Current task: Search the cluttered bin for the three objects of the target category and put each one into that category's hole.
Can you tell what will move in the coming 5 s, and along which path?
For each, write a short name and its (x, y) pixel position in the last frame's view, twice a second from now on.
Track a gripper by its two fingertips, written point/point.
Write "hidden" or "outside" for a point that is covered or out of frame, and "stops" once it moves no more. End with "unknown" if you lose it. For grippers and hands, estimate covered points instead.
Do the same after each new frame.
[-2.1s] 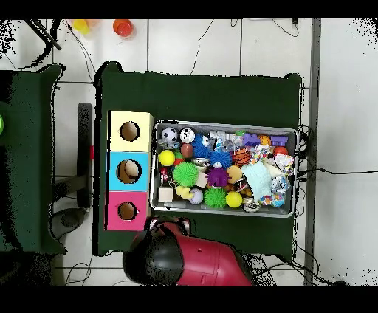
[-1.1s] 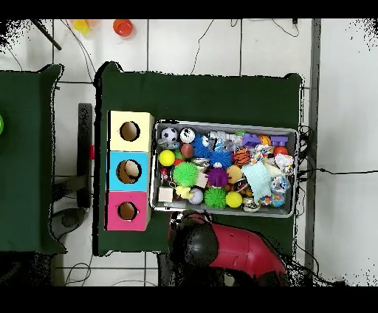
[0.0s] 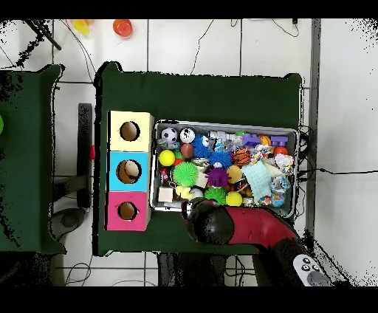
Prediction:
gripper: (193, 203)/(204, 202) (196, 200)/(208, 199) (198, 197)/(210, 195) (178, 190)/(189, 186) (160, 184)/(170, 180) (160, 169)/(171, 166) (161, 159)/(172, 156) (161, 155)/(172, 152) (164, 145)/(175, 142) stops

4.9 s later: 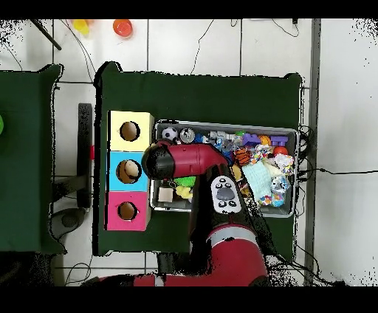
gripper: (165, 144)/(176, 141) (169, 141)/(180, 138) (173, 142)/(183, 139) (174, 141)/(185, 139) (175, 141)/(185, 139) (175, 141)/(185, 139) (175, 143)/(182, 142) (175, 151)/(175, 151) (168, 155)/(179, 154) (168, 157)/(179, 156) (166, 160)/(178, 159)

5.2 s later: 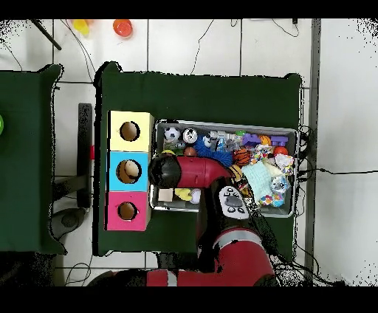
gripper: (166, 161)/(177, 160) (166, 157)/(176, 156) (165, 156)/(176, 155) (163, 154)/(174, 152) (160, 143)/(172, 142) (159, 131)/(170, 129) (159, 129)/(170, 127) (159, 129)/(170, 128) (164, 133)/(176, 132) (168, 134)/(180, 133) (167, 139)/(178, 137)

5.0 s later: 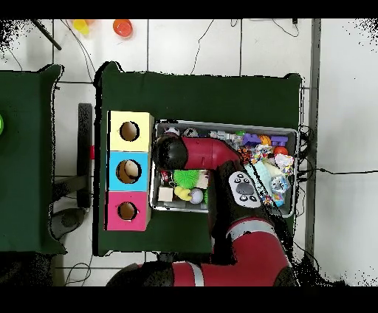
gripper: (167, 139)/(178, 137) (167, 140)/(178, 138) (167, 140)/(178, 139) (165, 146)/(176, 144) (164, 151)/(175, 149) (164, 151)/(175, 149) (165, 147)/(176, 145) (166, 146)/(177, 143) (167, 146)/(177, 143) (171, 143)/(171, 143) (171, 143)/(171, 143)

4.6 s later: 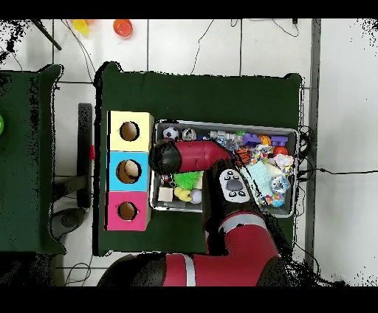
gripper: (171, 143)/(171, 143) (171, 143)/(171, 143) (172, 145)/(173, 144) (177, 149)/(177, 149) (174, 150)/(174, 150) (165, 153)/(165, 153) (156, 159)/(156, 159) (153, 167)/(153, 167) (156, 171)/(158, 171) (155, 170)/(166, 167) (156, 164)/(167, 162)

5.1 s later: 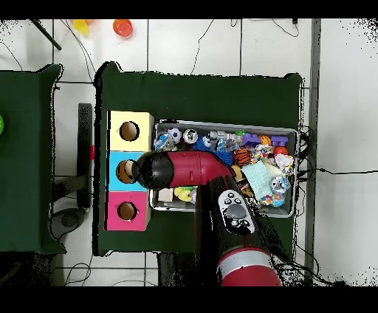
gripper: (156, 162)/(168, 160) (158, 155)/(169, 153) (158, 152)/(170, 149) (159, 147)/(170, 144) (159, 146)/(170, 144) (159, 146)/(170, 143) (159, 145)/(170, 143) (159, 145)/(169, 143) (170, 137)/(170, 137) (166, 133)/(166, 133) (166, 133)/(176, 131)

